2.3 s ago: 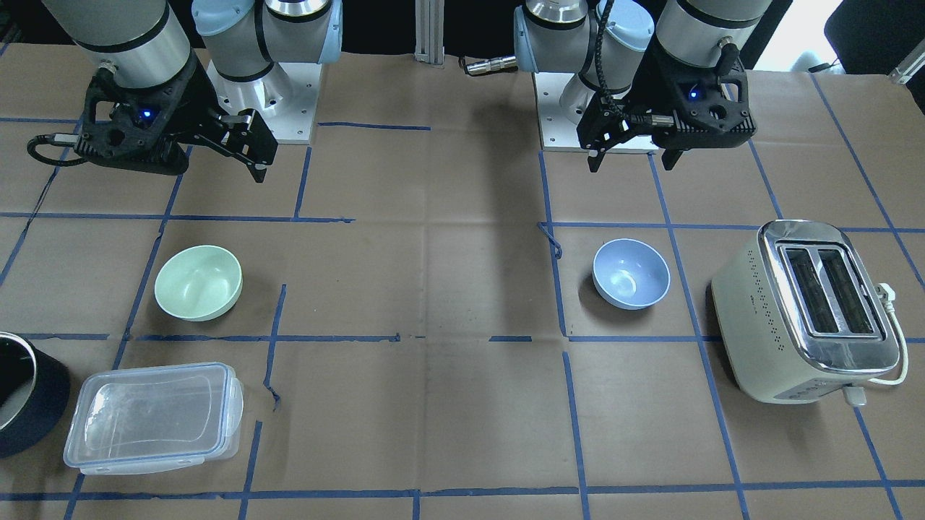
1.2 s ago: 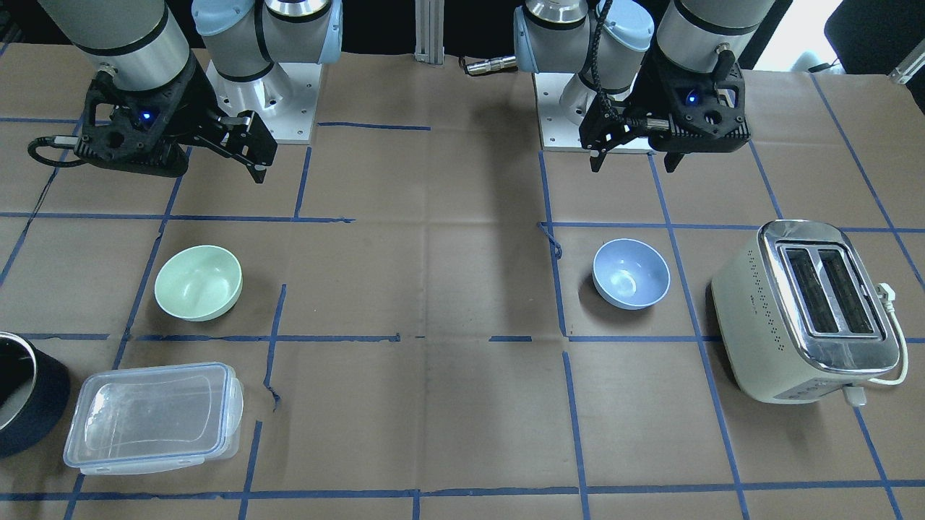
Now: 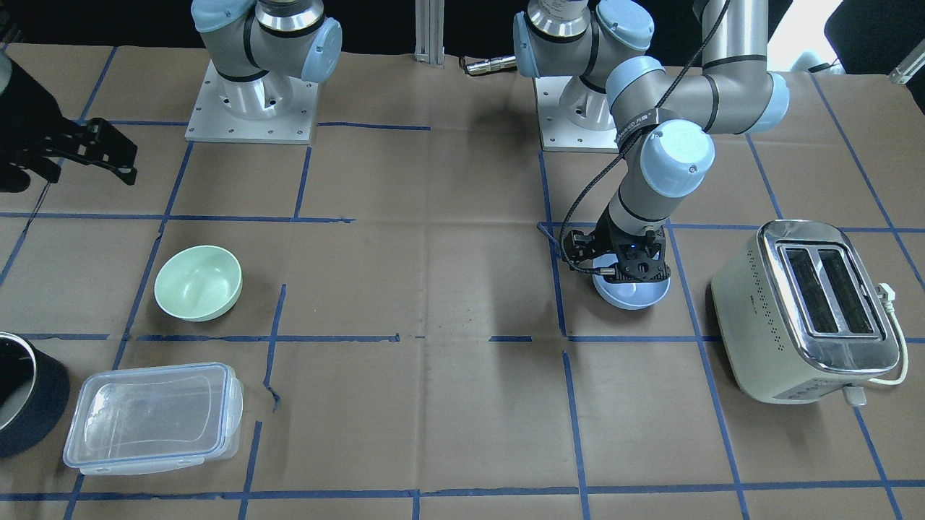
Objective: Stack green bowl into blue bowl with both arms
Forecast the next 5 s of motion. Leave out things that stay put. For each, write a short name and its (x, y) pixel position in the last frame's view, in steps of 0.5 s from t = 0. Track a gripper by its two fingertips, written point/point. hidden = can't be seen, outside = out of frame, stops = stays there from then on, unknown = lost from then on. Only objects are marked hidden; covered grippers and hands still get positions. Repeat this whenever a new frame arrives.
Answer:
green bowl: (198, 283) (198, 283) (198, 283) (198, 283) (198, 283) (192, 279) (175, 268) (159, 258) (161, 252) (217, 268) (315, 302)
blue bowl: (632, 274) (629, 271) (614, 274) (555, 295) (496, 317) (455, 330) (443, 328) (432, 326) stops
robot's left gripper: (620, 263)/(573, 265) (604, 267)/(573, 267) (591, 270)/(588, 271) (559, 293)/(556, 293) (455, 310)/(452, 310) (411, 316)/(409, 315) (399, 308)/(396, 307) (413, 305)/(382, 295) (480, 269)/(420, 256) (590, 203)/(523, 198) (632, 185)/(563, 183)
robot's right gripper: (133, 178)/(63, 176) (110, 189)/(45, 188) (148, 239)/(89, 236) (184, 274)/(131, 273) (190, 281)/(140, 281) (176, 285)/(153, 285) (159, 283)/(156, 283) (123, 264)/(120, 264) (107, 247)/(104, 247) (166, 266)/(163, 266) (288, 306)/(285, 306)

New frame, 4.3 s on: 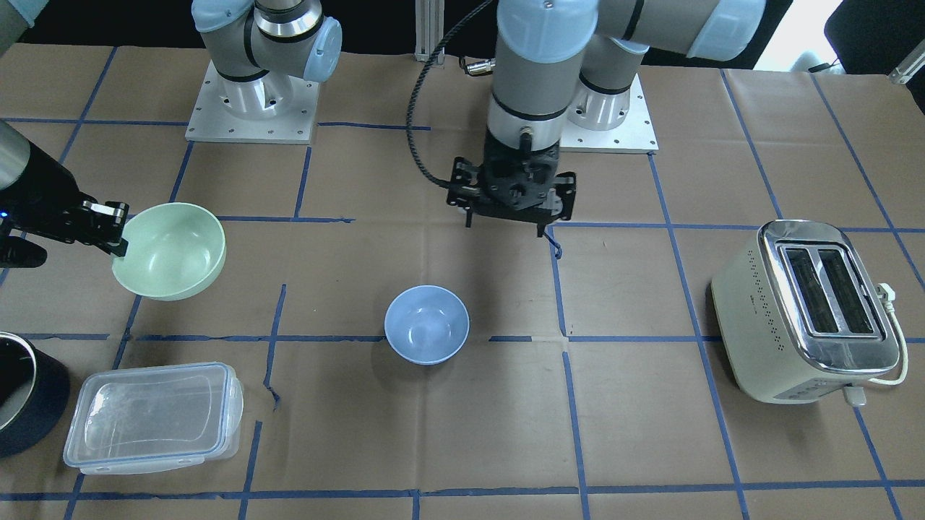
green bowl: (169, 251) (268, 285) (366, 319) (401, 328) (426, 332) (431, 330) (429, 326) stops
robot's left gripper: (534, 234)/(470, 225) (621, 189)/(553, 186) (636, 185)/(567, 183) (636, 186)/(567, 184) stops
robot's right gripper: (124, 250)/(121, 250) (228, 290)/(226, 290) (339, 314)/(336, 314) (387, 319)/(385, 319) (394, 324)/(392, 323) (388, 317)/(386, 317) (385, 306)/(383, 305) (389, 307)/(384, 306) (403, 311)/(361, 303) (345, 250)/(284, 239) (266, 167)/(197, 155)

